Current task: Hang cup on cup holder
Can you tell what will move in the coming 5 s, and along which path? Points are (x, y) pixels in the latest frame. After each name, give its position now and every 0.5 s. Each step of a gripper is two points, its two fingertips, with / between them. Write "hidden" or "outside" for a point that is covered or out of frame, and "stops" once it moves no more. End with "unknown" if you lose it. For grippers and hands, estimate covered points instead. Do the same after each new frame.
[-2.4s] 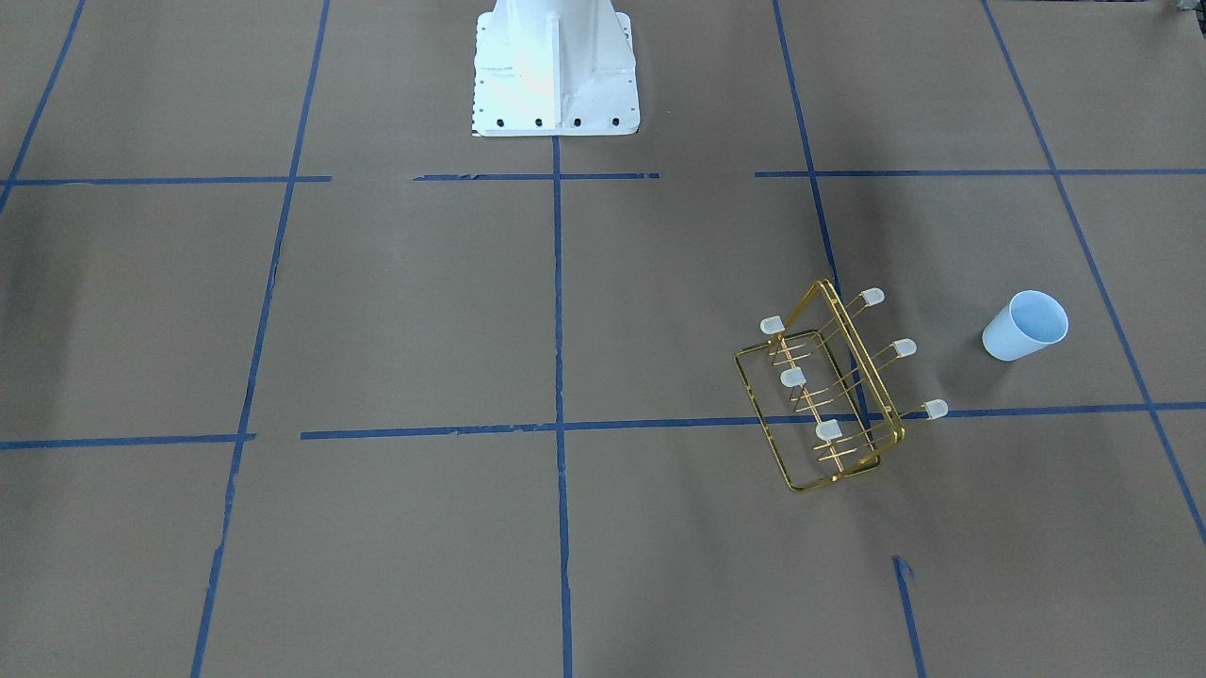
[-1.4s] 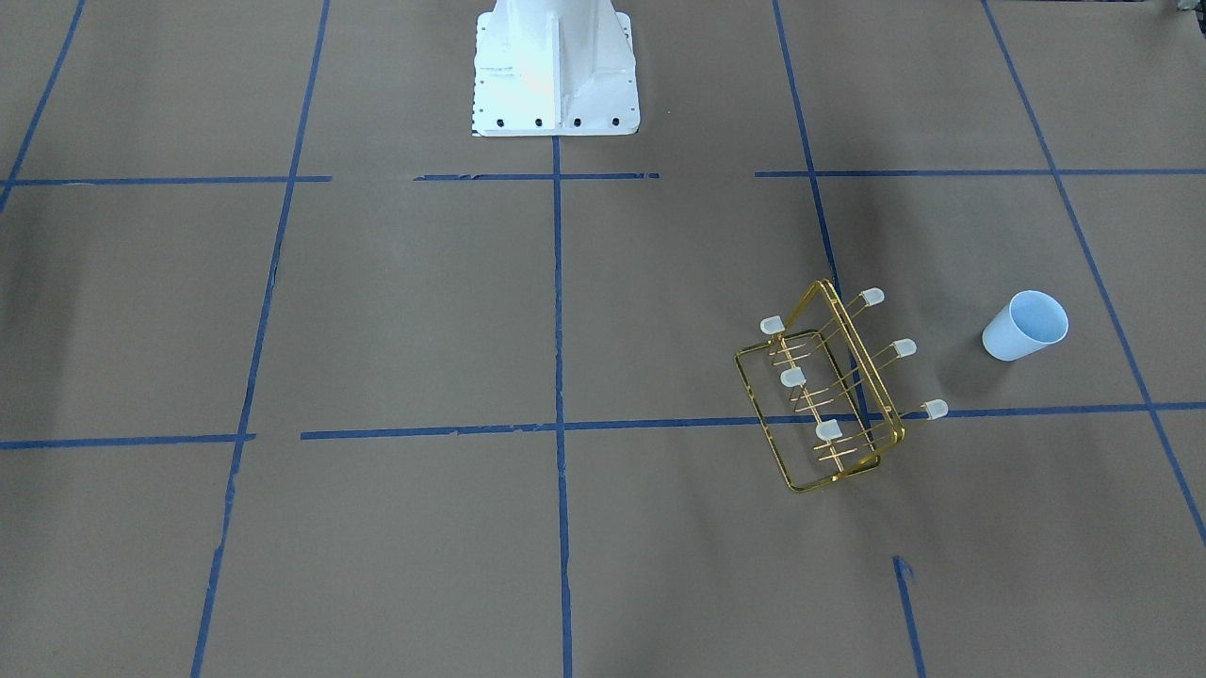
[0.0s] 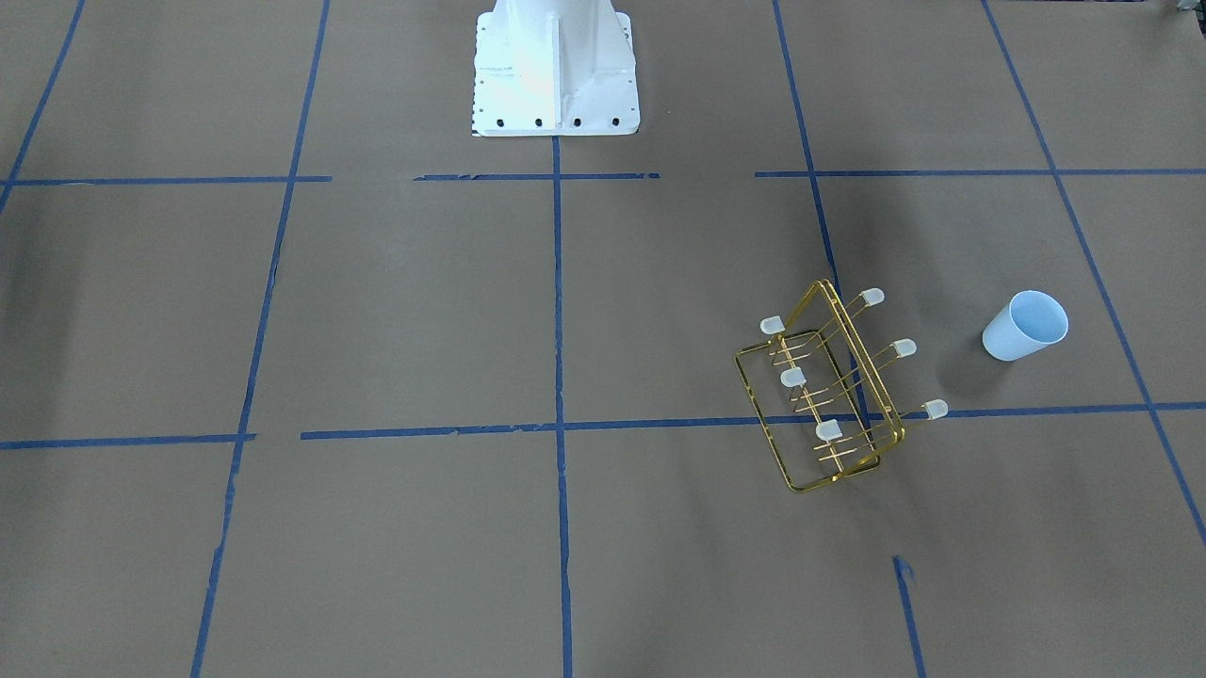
robot's left gripper: outside outside outside outside/(1158, 299) (1155, 293)/(1085, 290) (1148, 277)/(1082, 278) (1103, 277)/(1038, 277) (1109, 278)/(1043, 284) (1073, 279)/(1012, 286) (1047, 291)/(988, 297) (1032, 303)/(973, 310)

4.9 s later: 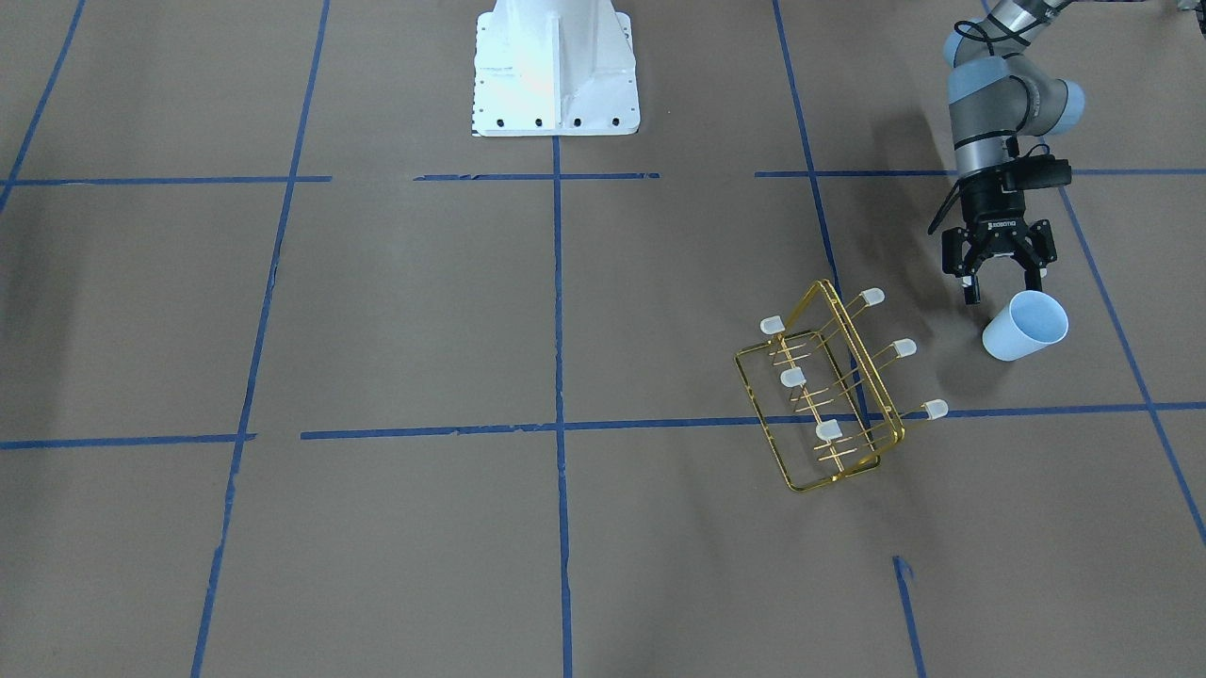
light blue cup: (1025, 326) (1025, 326) (1025, 326) (1026, 327) (1027, 328) (1029, 329) (1022, 314) (1015, 298) (1027, 281) (1057, 264) (1087, 247)
robot's left gripper: (1034, 300)/(975, 306) (1040, 307)/(981, 315) (1042, 318)/(984, 328) (1046, 336)/(987, 346) (1044, 345)/(986, 356) (1046, 351)/(995, 360) (1039, 352)/(996, 358) (1036, 333)/(980, 336) (1061, 307)/(994, 315) (1095, 281)/(1028, 294) (1140, 263)/(1088, 286)

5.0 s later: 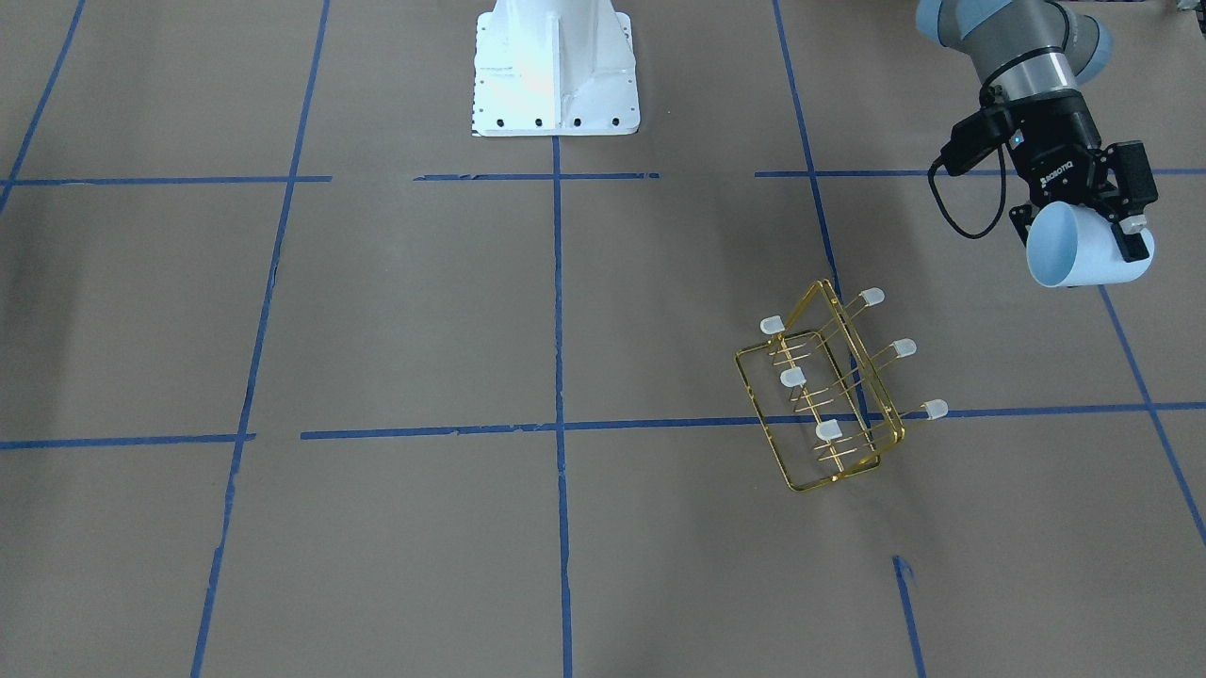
light blue cup: (1087, 247) (1084, 235) (1062, 232) (1004, 243) (958, 257) (934, 273) (917, 284) (900, 295) (886, 303) (875, 305) (863, 308)
robot's left gripper: (1139, 263)/(1087, 286) (1156, 232)/(1134, 260) (1073, 242)/(1080, 262) (1007, 253)/(1025, 270) (966, 261)/(988, 278) (941, 280)/(965, 295) (923, 293)/(949, 305) (904, 305)/(931, 316) (889, 311)/(916, 322) (882, 310)/(909, 321) (872, 300)/(908, 317)

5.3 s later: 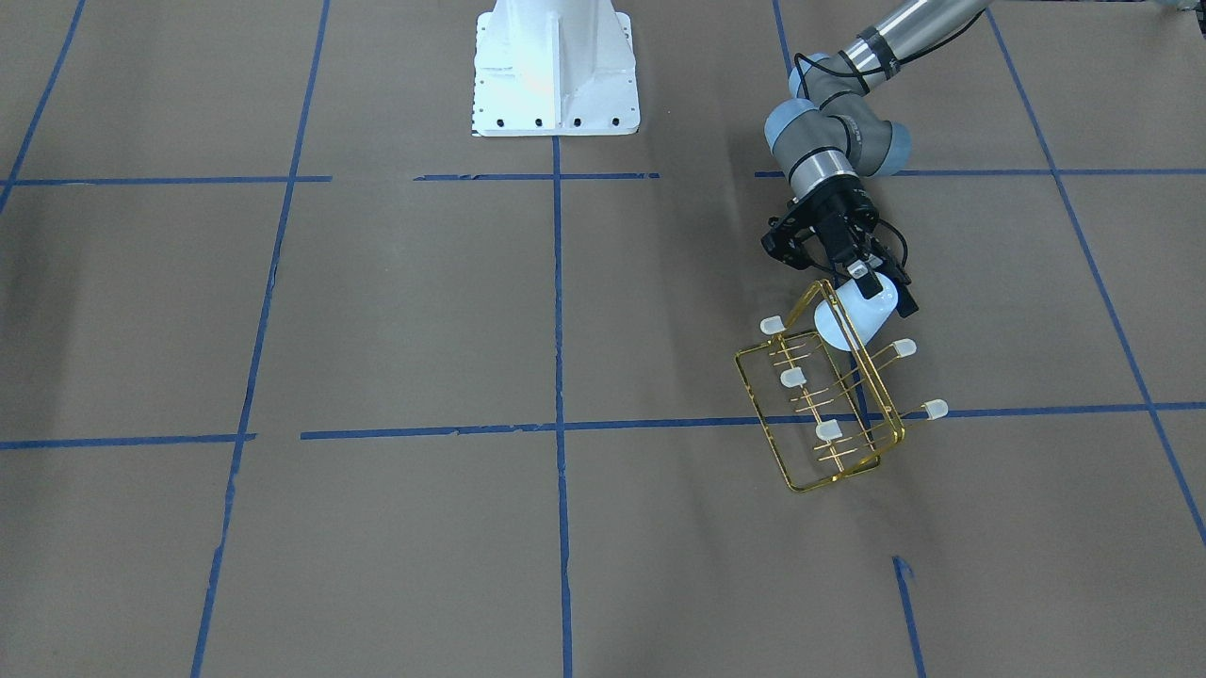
robot's left gripper: (875, 297)/(910, 314) (931, 256)/(956, 282) (1011, 203)/(1005, 247) (1025, 207)/(972, 252) (984, 243)/(906, 260) (979, 277)/(896, 266) (1019, 294)/(935, 267) (1101, 309)/(1016, 276) outside/(1125, 297) outside/(1196, 280) outside

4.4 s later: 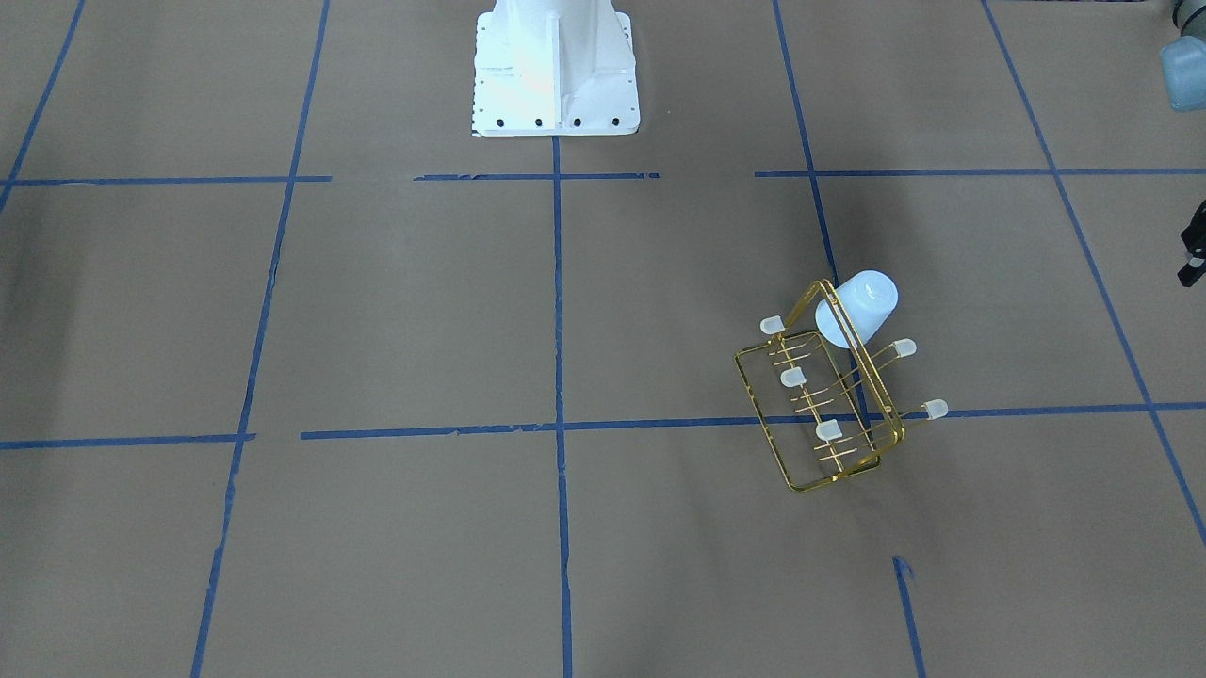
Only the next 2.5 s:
robot's left gripper: outside/(1187, 284) outside outside outside outside outside

